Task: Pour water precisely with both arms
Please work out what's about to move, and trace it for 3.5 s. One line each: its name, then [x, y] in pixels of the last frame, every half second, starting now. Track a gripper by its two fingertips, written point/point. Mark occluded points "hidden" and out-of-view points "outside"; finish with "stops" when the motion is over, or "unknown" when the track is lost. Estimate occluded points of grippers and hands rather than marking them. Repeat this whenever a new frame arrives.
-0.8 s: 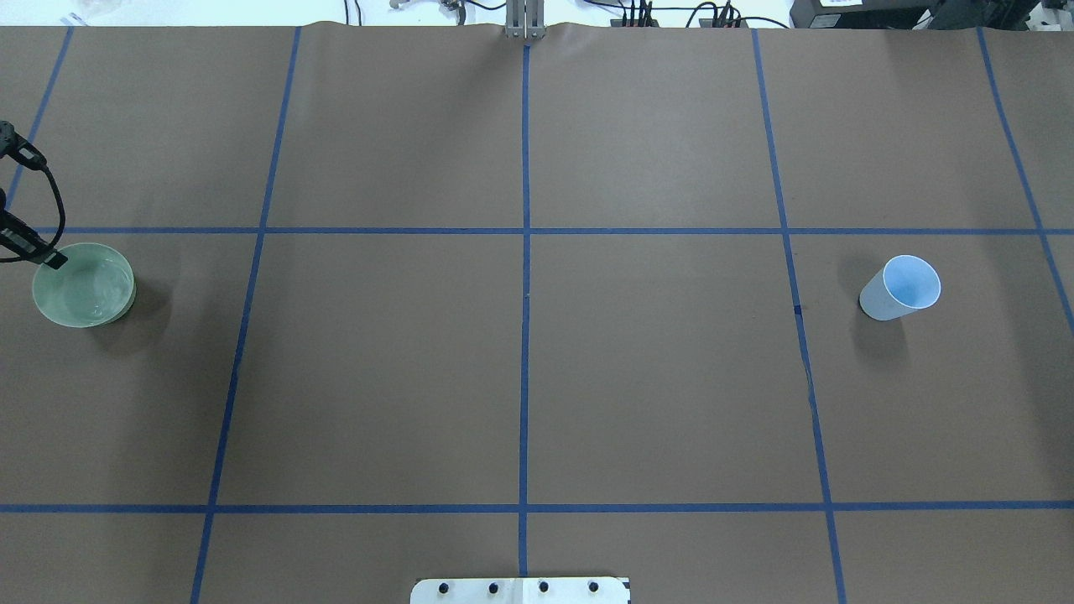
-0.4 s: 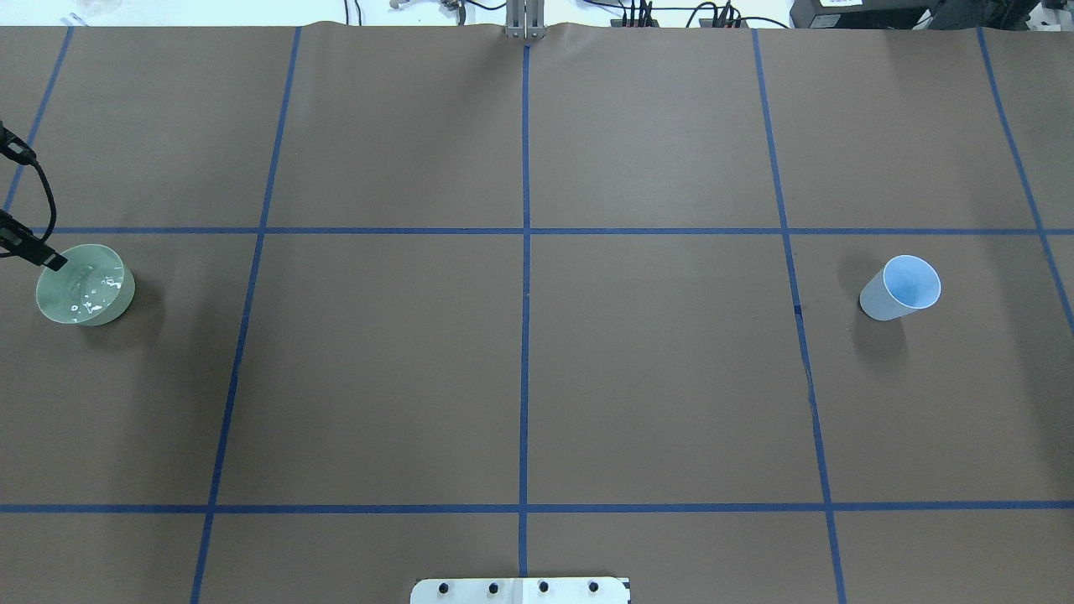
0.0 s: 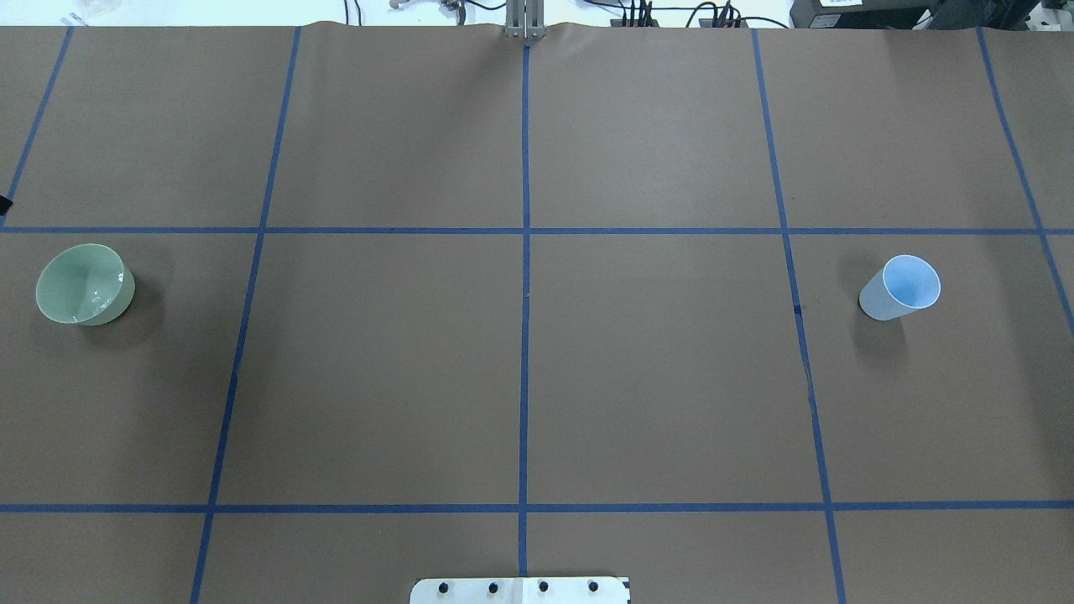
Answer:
robot's left gripper: outside/[12, 215] outside outside outside outside outside outside outside

